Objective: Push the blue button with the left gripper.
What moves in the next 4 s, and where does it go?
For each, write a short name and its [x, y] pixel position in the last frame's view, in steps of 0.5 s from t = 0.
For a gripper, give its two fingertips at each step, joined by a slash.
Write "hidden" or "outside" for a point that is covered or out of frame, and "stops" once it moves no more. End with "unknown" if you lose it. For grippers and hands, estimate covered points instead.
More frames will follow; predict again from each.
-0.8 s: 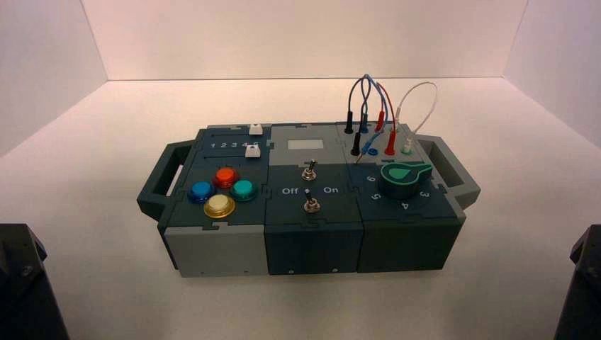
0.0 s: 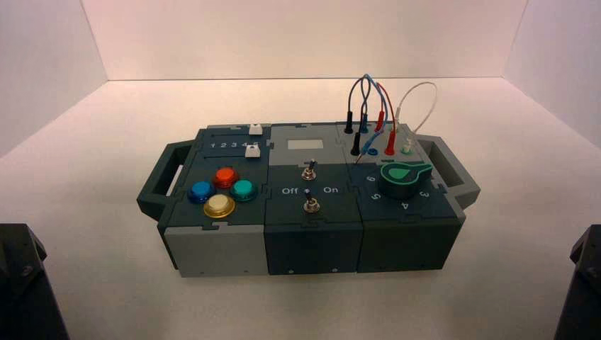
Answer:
robot's left gripper: outside outside [132, 16]/[132, 16] [152, 85]/[152, 85] [187, 126]/[187, 126] [191, 155]/[191, 155] [196, 171]/[196, 171] [202, 185]/[202, 185] [204, 195]/[204, 195]
robot's right gripper: outside outside [448, 13]/[448, 13] [403, 64]/[403, 64] [398, 81]/[399, 81] [398, 82]/[398, 82] [393, 86]/[393, 86] stops

